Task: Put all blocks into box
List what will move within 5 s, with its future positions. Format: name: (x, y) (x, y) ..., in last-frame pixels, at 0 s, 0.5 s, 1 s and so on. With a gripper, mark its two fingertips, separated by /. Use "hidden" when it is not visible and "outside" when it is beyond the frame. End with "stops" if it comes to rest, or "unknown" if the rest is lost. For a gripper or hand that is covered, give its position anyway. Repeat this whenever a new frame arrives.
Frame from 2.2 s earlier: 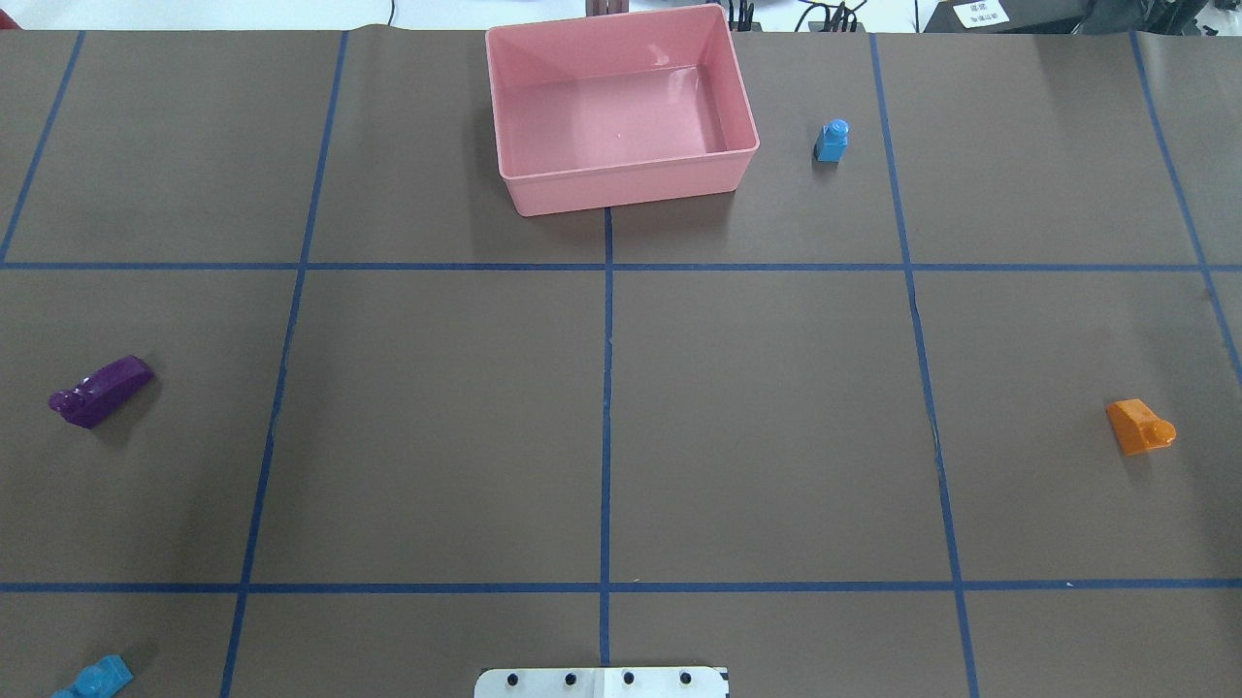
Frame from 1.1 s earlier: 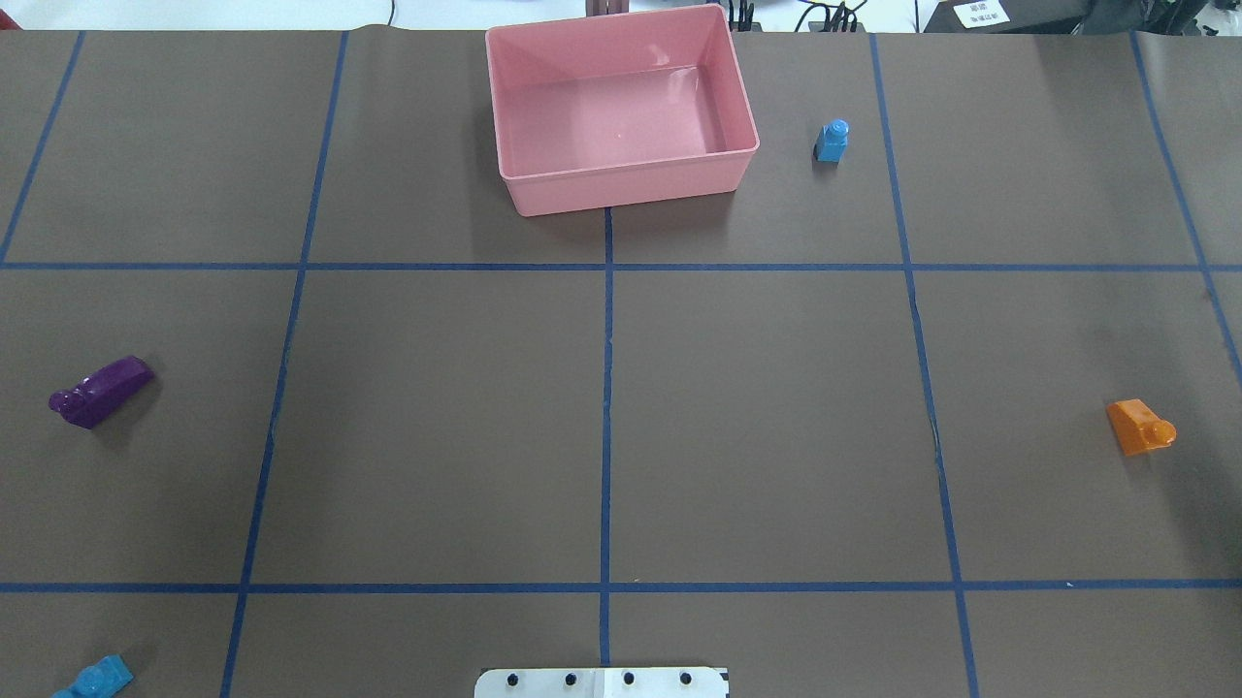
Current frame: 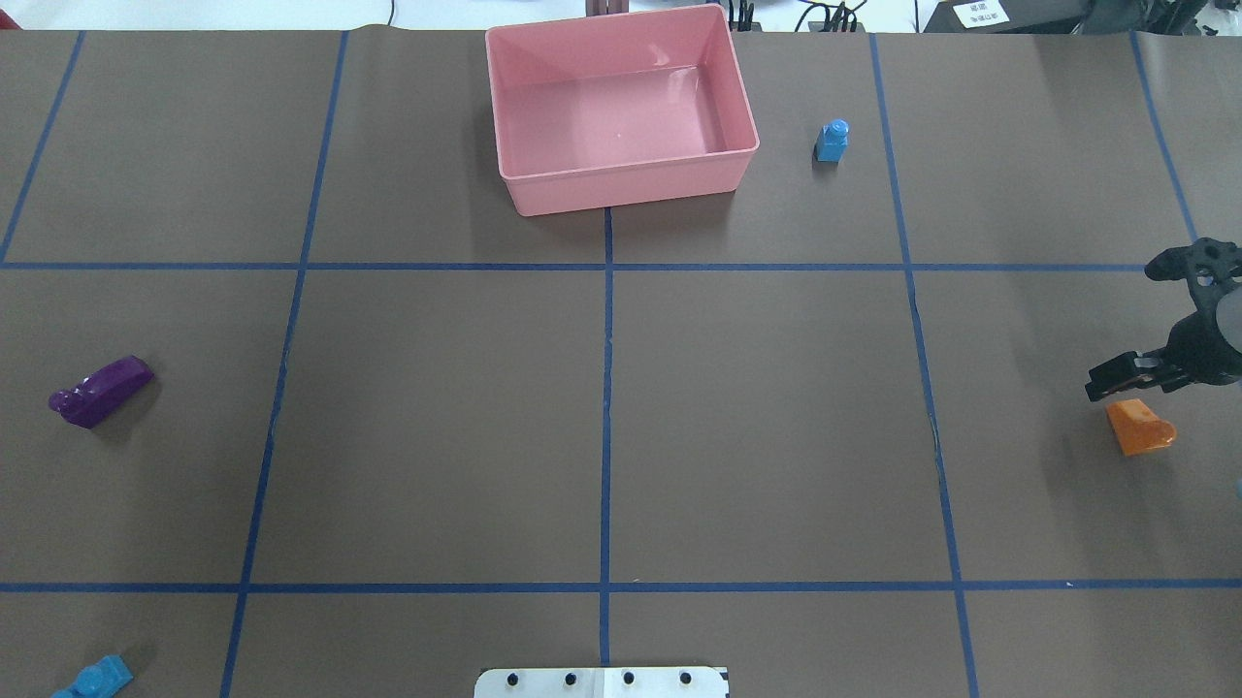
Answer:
orange block: (1141, 427) (1141, 427) (1139, 422) (1149, 369) (1131, 271) (1035, 176) (901, 107) (790, 55) (756, 40) (719, 30) (672, 32)
purple block: (101, 392) (101, 392) (101, 392) (101, 392) (101, 392) (101, 392) (101, 392) (101, 392) (97, 390) (99, 390) (113, 367)
robot's left gripper: outside outside outside outside outside (11, 345)/(67, 384) (47, 360)/(101, 399) (56, 364)/(106, 401) (72, 377)/(112, 404) (90, 387)/(112, 398) (104, 385)/(126, 394)
robot's right gripper: (1088, 393)/(1156, 386) (1121, 434)/(1186, 423) (1124, 433)/(1148, 429) (1129, 396)/(1153, 394) (1118, 281)/(1143, 284) (1016, 174)/(1044, 181) (875, 114)/(904, 123) (757, 49)/(787, 57) (737, 43)/(767, 50) (704, 21)/(734, 27) (648, 40)/(675, 41)

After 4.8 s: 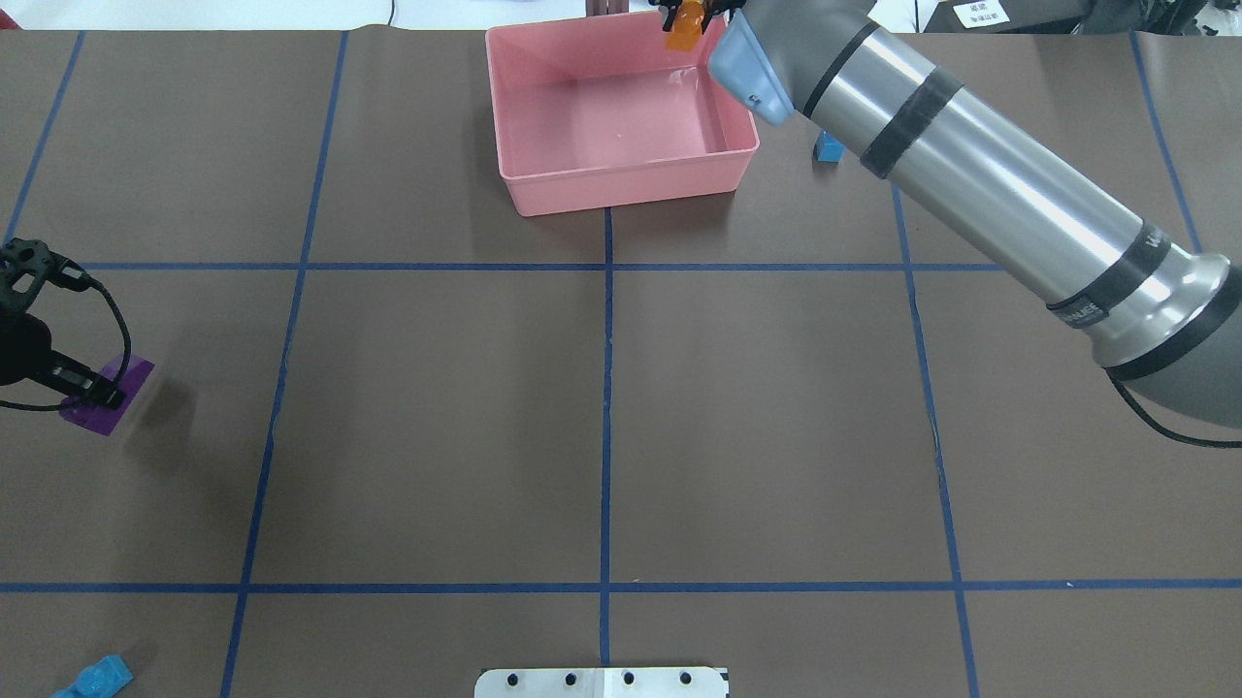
orange block: (685, 23) (650, 46) (624, 121) (619, 138) stops
purple block: (107, 394) (123, 325) (185, 237) (332, 130) (492, 66) (555, 46) (563, 58) (565, 74) (568, 91) (574, 111) (576, 118)
small blue block: (833, 142) (833, 142) hidden (833, 142) (833, 142) (833, 142) (833, 142) (835, 142) (834, 121) (824, 53) (776, 1)
robot's left gripper: (101, 394)/(123, 403) (117, 332)/(142, 339) (169, 244)/(197, 245) (333, 126)/(363, 117) (485, 61)/(512, 47) (546, 41)/(571, 29) (552, 54)/(576, 43) (550, 57)/(574, 46) (546, 59)/(581, 43) (531, 43)/(599, 13) (382, 83)/(464, 76)
robot's right gripper: (666, 26)/(694, 29) (631, 51)/(657, 51) (614, 39)/(680, 40) (719, 42)/(794, 29) (852, 94)/(920, 66) (857, 126)/(919, 98) (818, 142)/(876, 119) (808, 153)/(862, 134) (824, 148)/(847, 141) (822, 77)/(846, 72) (761, 1)/(787, 2)

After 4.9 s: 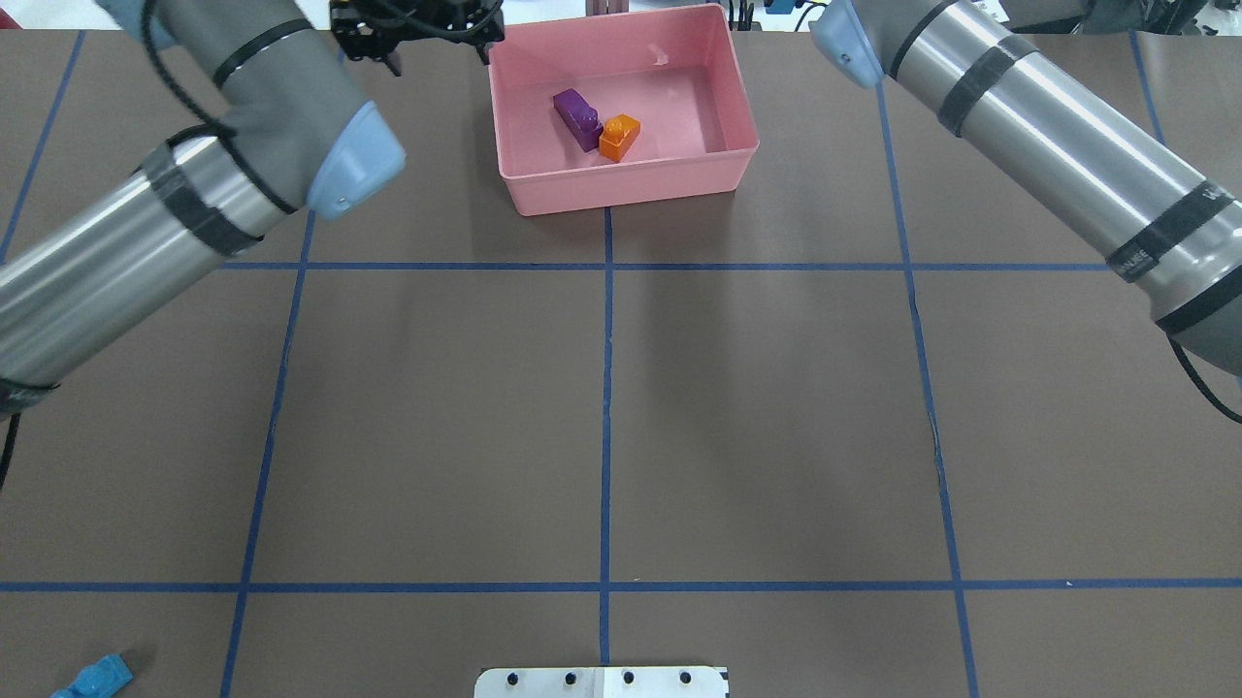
small blue block: (782, 0) (722, 21) (675, 70) (692, 104) (706, 132) stops
long blue block: (89, 684) (89, 684) (89, 684) (89, 684) (89, 684) (89, 684) (89, 684) (89, 685) (89, 688) (85, 682) (102, 642)
robot's left gripper: (404, 70)/(485, 60) (168, 223)/(257, 238) (60, 358)/(149, 381) (39, 501)/(118, 533) (7, 607)/(79, 648) (10, 673)/outside (21, 696)/outside outside outside outside outside
robot's right gripper: (768, 3)/(794, 4) (703, 26)/(729, 26) (659, 78)/(684, 77) (653, 76)/(684, 75) (649, 25)/(722, 31) (689, 18)/(771, 19) (802, 56)/(889, 44) (901, 90)/(989, 70) (984, 92)/(1072, 65) (1154, 151)/(1234, 117) outside

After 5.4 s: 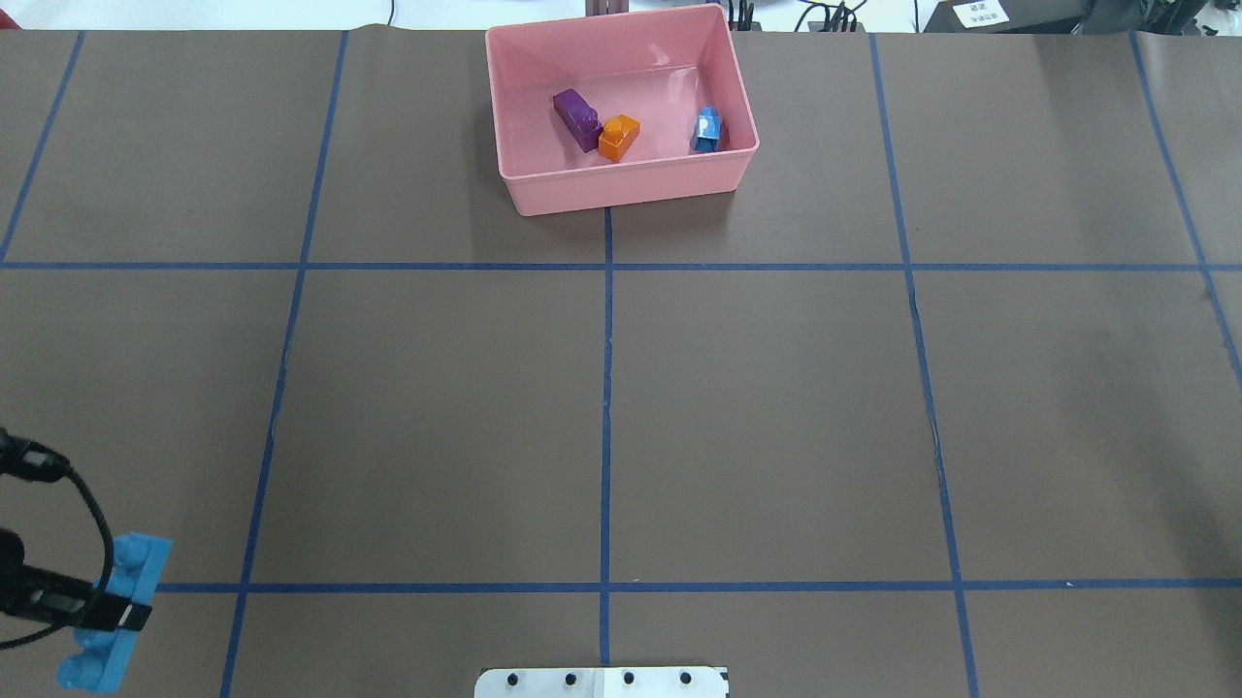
orange block: (619, 138) (619, 138) (619, 138) (619, 138) (619, 138) (619, 138) (626, 148) (632, 157) stops
long blue block: (115, 613) (221, 397) (392, 190) (574, 31) (601, 12) (594, 15) (603, 52) (612, 88) (619, 102) (626, 101) (633, 101)
robot's left gripper: (114, 619)/(139, 627) (214, 401)/(241, 404) (395, 192)/(424, 185) (561, 21)/(589, 8) outside (580, 1)/outside (588, 20)/(613, 10) (575, 26)/(618, 10) (566, 27)/(633, 2) (585, 17)/outside (512, 67)/(582, 43)

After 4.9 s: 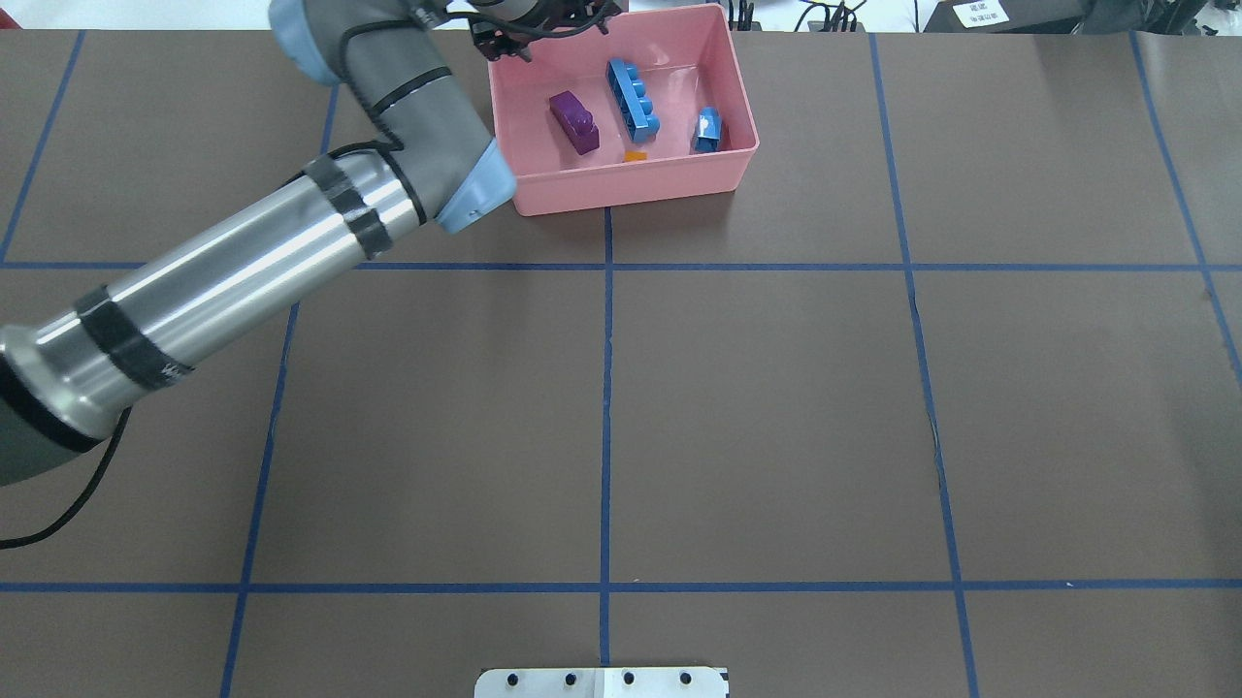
green block: hidden hidden (1202, 80) (929, 60) (777, 44) (742, 78) (708, 112) (677, 142) stops
robot's left gripper: (527, 58)/(597, 33) (367, 110)/(436, 91) (128, 122)/(208, 127) outside/(25, 183) outside outside outside outside outside outside outside
robot's right gripper: outside outside (1205, 86)/(1237, 78) (895, 61)/(924, 59) (749, 41)/(776, 40) (671, 55)/(698, 53) (656, 31)/(721, 29) outside (1032, 83)/(1110, 68) outside outside

